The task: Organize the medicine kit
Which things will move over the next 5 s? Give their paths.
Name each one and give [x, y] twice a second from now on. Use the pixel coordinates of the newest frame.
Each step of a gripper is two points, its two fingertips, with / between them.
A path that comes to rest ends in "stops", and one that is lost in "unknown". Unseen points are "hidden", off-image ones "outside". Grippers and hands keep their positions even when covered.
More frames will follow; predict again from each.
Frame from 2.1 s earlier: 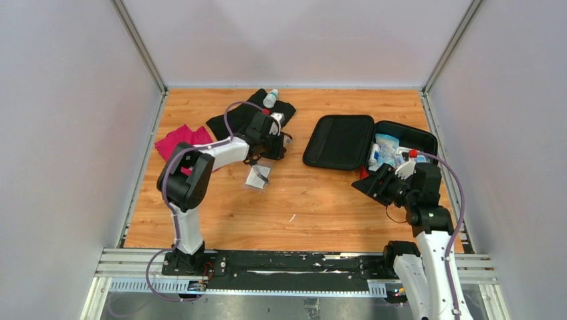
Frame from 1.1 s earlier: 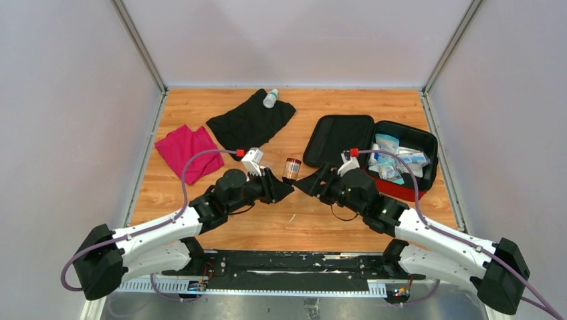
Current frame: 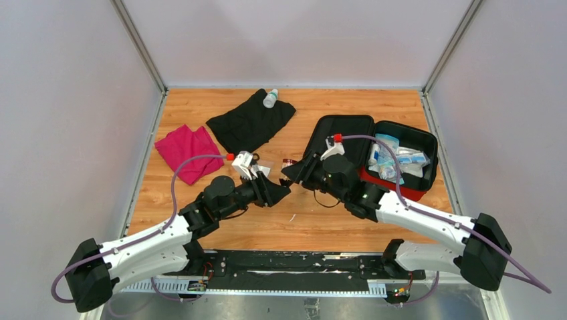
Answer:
brown bottle with orange cap: [288, 170] [382, 149] [397, 155] [399, 150] [399, 148] hidden hidden hidden hidden hidden hidden
white bottle with green label: [270, 98] [270, 98] [270, 98] [270, 98] [270, 98] [270, 98] [270, 98] [270, 98] hidden [272, 96] [267, 82]
robot's left gripper: [281, 187]/[290, 189] [275, 181]/[293, 187] [262, 187]/[282, 194] [255, 187]/[277, 194] [252, 179]/[274, 184] [245, 121]/[269, 123] [256, 96]/[276, 98] [261, 97]/[280, 99] [265, 100]/[279, 101] [267, 100]/[277, 101] [260, 82]/[271, 82]
robot's right gripper: [284, 169]/[291, 172] [379, 140]/[388, 147] [396, 145]/[406, 150] [397, 141]/[406, 146] [401, 130]/[419, 139] [363, 133]/[379, 139] [351, 164]/[367, 167] [350, 180]/[365, 183] [349, 179]/[364, 182] [349, 179]/[363, 182] [355, 176]/[371, 180]

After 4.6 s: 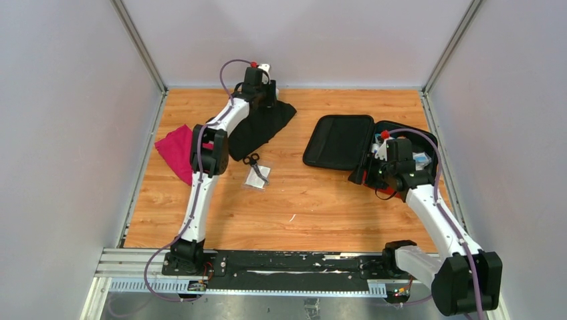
white bottle with green label: [272, 96] [267, 81] [264, 147] [264, 179] [264, 185] [264, 186] [264, 184] [265, 182] hidden [408, 169] [407, 171]
robot's left gripper: [267, 99]/[277, 100] [260, 88]/[271, 87] [256, 154]/[265, 155] [254, 185]/[261, 188] [256, 189]/[262, 195] [256, 190]/[262, 195] [256, 192]/[262, 197] [239, 171]/[256, 182] [225, 174]/[247, 179] stops
robot's right gripper: [349, 178]/[364, 181] [357, 174]/[373, 179] [354, 160]/[368, 164] [282, 183]/[292, 165] [274, 201]/[274, 180] [259, 202]/[257, 181] [260, 196]/[257, 184] [285, 172]/[289, 159] [382, 137]/[395, 138] [406, 154]/[418, 159] [403, 167]/[414, 172]

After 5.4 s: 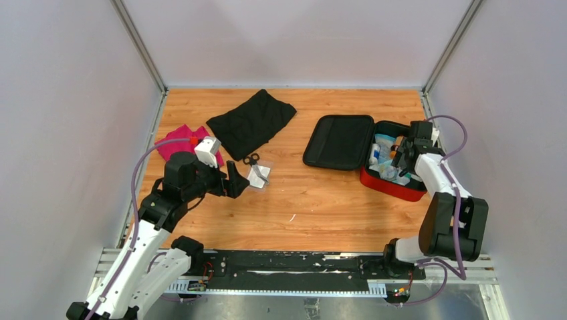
robot's left gripper: [227, 176]/[249, 181] [228, 176]/[250, 182] [227, 176]/[249, 181] [222, 176]/[245, 177] [225, 174]/[248, 169] [242, 167]/[264, 165] [246, 165]/[264, 163] [249, 166]/[260, 165] [252, 165]/[258, 164] [251, 165]/[256, 165] [252, 170]/[257, 170]
robot's right gripper: [401, 166]/[418, 173] [403, 149]/[421, 157] [353, 148]/[369, 148] [317, 174]/[331, 166] [314, 186]/[327, 181] [319, 196]/[333, 190] [320, 198]/[333, 192] [320, 198]/[333, 192] [320, 198]/[333, 192] [320, 197]/[333, 192] [315, 192]/[328, 189]

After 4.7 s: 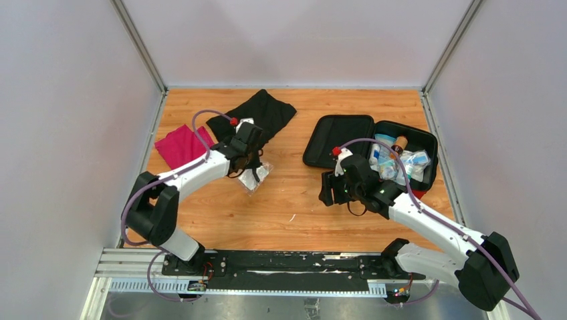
black-handled scissors: [254, 165] [256, 173] [258, 174] [262, 170] [268, 164] [282, 157] [393, 134] [394, 149] stops
clear packet with white gauze: [254, 177] [254, 187] [254, 189] [254, 191] [256, 193] stops
robot's left gripper: [252, 162]/[257, 162] [252, 174]/[257, 173] [255, 173]/[260, 172] [256, 173]/[261, 172] [250, 174]/[265, 171] [233, 162]/[257, 158] [220, 173]/[246, 174] [217, 176]/[243, 179] [216, 176]/[243, 179] [218, 176]/[244, 179] [228, 193]/[250, 191]
robot's right gripper: [319, 197]/[333, 192] [304, 187]/[316, 186] [265, 184]/[274, 187] [251, 189]/[255, 191] [254, 191]/[254, 191] [276, 178]/[276, 178] [383, 154]/[383, 154] [390, 155]/[390, 155] [395, 153]/[405, 158] [349, 144]/[358, 139] [321, 171]/[327, 147]

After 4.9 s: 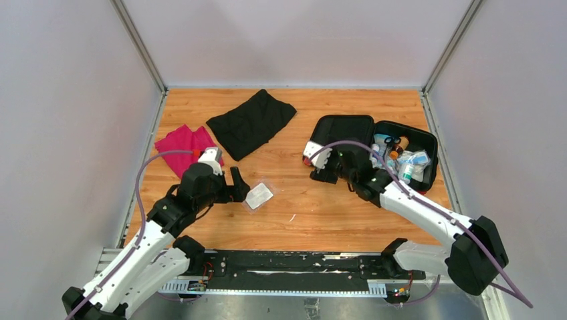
brown bottle with orange cap: [399, 147] [399, 147] [399, 147] [399, 147] [404, 154] [411, 163] [418, 172] [419, 175] stops
white bottle with green label: [405, 171] [405, 171] [405, 171] [405, 171] [411, 180] [418, 191] [425, 202] stops
black-handled scissors: [390, 149] [390, 149] [390, 149] [390, 149] [395, 155] [401, 163] [408, 171] hidden hidden hidden hidden
red and black medicine case: [371, 155] [371, 155] [371, 155] [371, 152] [380, 155] [393, 161] [406, 167] [409, 169] stops
robot's left gripper: [225, 186]/[249, 186] [229, 193]/[251, 190] [226, 195]/[249, 192] [225, 195]/[247, 192] [243, 185]/[264, 183] [293, 159]/[315, 161] [322, 147]/[343, 155] [335, 141]/[355, 150] [335, 143]/[356, 152] [336, 146]/[353, 154] [339, 147]/[354, 155]
robot's right gripper: [323, 166]/[332, 144] [324, 178]/[324, 154] [325, 174]/[324, 153] [326, 155]/[326, 154] [334, 148]/[334, 148] [369, 151]/[369, 151] [372, 158]/[372, 158] [376, 163]/[376, 163] stops

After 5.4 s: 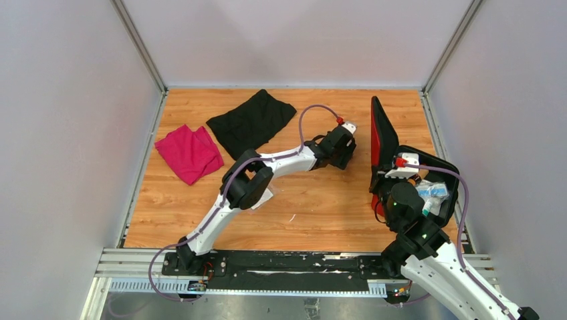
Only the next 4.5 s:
brown bottle with orange cap: [418, 177] [418, 177] [418, 177] [418, 177] [418, 177] [418, 175] hidden hidden hidden [355, 154]
white bottle with green label: [427, 206] [427, 206] [426, 206] [426, 206] [426, 206] [424, 205] hidden hidden hidden [366, 181]
black-handled scissors: hidden hidden hidden hidden hidden [408, 174] hidden hidden hidden [346, 156]
red and black medicine case: [409, 170] [409, 170] [408, 170] [408, 170] [406, 170] [397, 172] [377, 171] [355, 168] [332, 166] [330, 166]
robot's left gripper: [331, 153]/[344, 160] [328, 150]/[348, 162] [336, 144]/[355, 156] [338, 146]/[351, 154] [328, 154]/[340, 161] [291, 153]/[305, 159] [243, 161]/[260, 165] [218, 169]/[236, 172] [234, 165]/[252, 169] [305, 146]/[320, 151]
robot's right gripper: [376, 165]/[376, 165] [374, 165]/[374, 165] [373, 165]/[374, 165] [373, 165]/[373, 165] [371, 165]/[372, 165] [350, 167]/[351, 167] [306, 174]/[307, 174] [280, 174]/[293, 163] [313, 157]/[333, 150] [369, 157]/[390, 161]

